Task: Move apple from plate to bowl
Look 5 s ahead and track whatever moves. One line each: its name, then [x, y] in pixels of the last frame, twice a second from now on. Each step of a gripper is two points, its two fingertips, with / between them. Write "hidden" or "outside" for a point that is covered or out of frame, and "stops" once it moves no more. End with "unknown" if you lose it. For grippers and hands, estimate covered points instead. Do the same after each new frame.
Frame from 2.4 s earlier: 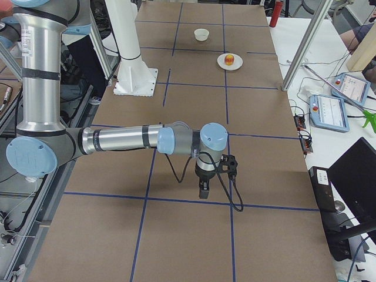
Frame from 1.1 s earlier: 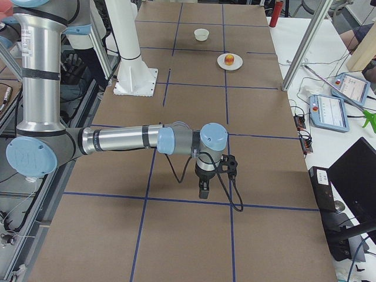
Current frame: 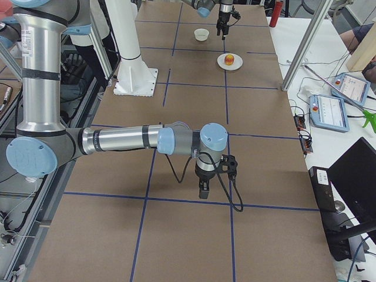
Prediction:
red-yellow apple: [229, 60] [229, 60] [229, 60] [229, 60] [229, 60] [229, 60] [229, 59] [229, 50] [228, 41] [217, 34] [205, 28]
robot's left gripper: [216, 42]/[221, 46] [219, 49]/[226, 54] [225, 52]/[232, 57] [225, 56]/[231, 61] [223, 58]/[229, 64] [224, 59]/[230, 64] [224, 61]/[229, 66] [226, 60]/[230, 64] [224, 43]/[229, 47] [211, 32]/[214, 36] [201, 28]/[203, 32]

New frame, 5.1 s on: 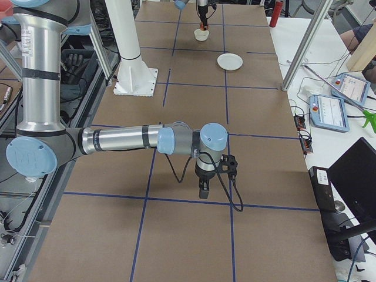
robot's left gripper: [201, 29]/[203, 32] [201, 31]/[203, 34] [201, 32]/[203, 36] [200, 34]/[202, 38] [199, 34]/[201, 38] [200, 32]/[202, 36] [201, 21]/[204, 26] [205, 7]/[206, 13] outside outside outside

